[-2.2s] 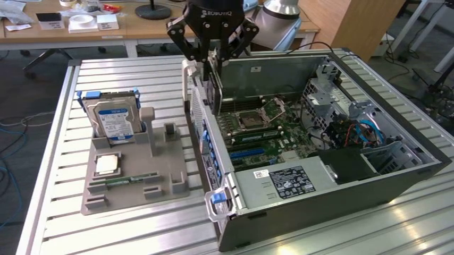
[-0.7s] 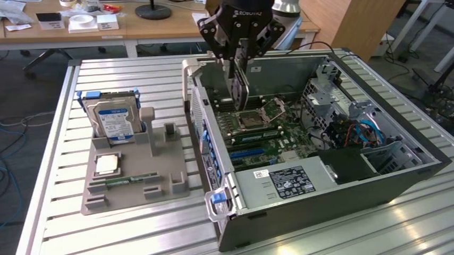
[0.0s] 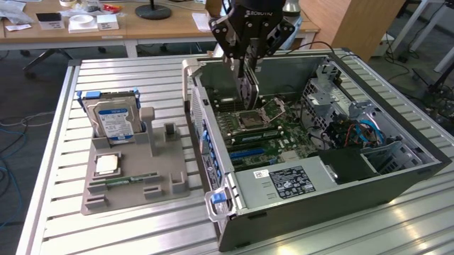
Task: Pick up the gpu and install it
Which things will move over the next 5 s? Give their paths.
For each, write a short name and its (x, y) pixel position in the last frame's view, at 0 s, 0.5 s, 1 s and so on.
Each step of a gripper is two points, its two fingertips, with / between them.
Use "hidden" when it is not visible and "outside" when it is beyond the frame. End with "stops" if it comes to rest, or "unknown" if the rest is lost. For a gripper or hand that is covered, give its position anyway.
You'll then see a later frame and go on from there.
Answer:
graphics card with black cooler: (248, 76) (253, 75) (258, 74) (265, 74) (271, 73) (278, 72) (281, 71) (283, 71) (285, 70) stops
gripper: (248, 74)/(239, 74) (253, 73)/(244, 74) (259, 73)/(250, 73) (266, 72)/(258, 73) (274, 71)/(265, 72) (280, 71)/(272, 71) (285, 70)/(277, 71) (287, 70)/(279, 71) stops

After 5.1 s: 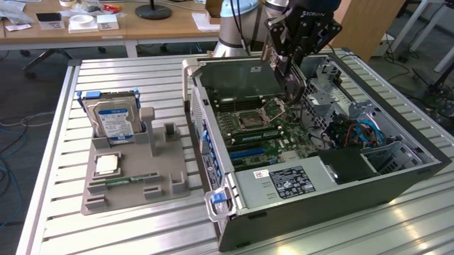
graphics card with black cooler: (289, 70) (290, 70) (292, 70) (293, 70) (296, 69) (299, 69) (302, 68) (304, 68) (306, 68) (308, 67) (311, 67)
gripper: (291, 70)/(284, 70) (294, 69)/(286, 70) (295, 69)/(288, 70) (297, 69)/(289, 70) (298, 69)/(290, 70) (301, 69)/(293, 69) (306, 68)/(299, 69) (311, 68)/(304, 69) (314, 68)/(306, 69) stops

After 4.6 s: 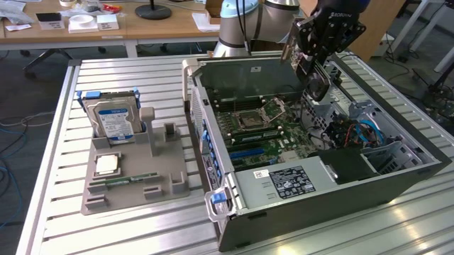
graphics card with black cooler: (309, 67) (311, 67) (314, 67) (317, 66) (318, 66) (319, 66) (321, 66) stops
gripper: (314, 68)/(307, 69) (316, 68)/(309, 69) (320, 68)/(312, 68) (323, 68)/(316, 68) (324, 68)/(317, 68) (326, 68)/(319, 68) (329, 68)/(322, 68) stops

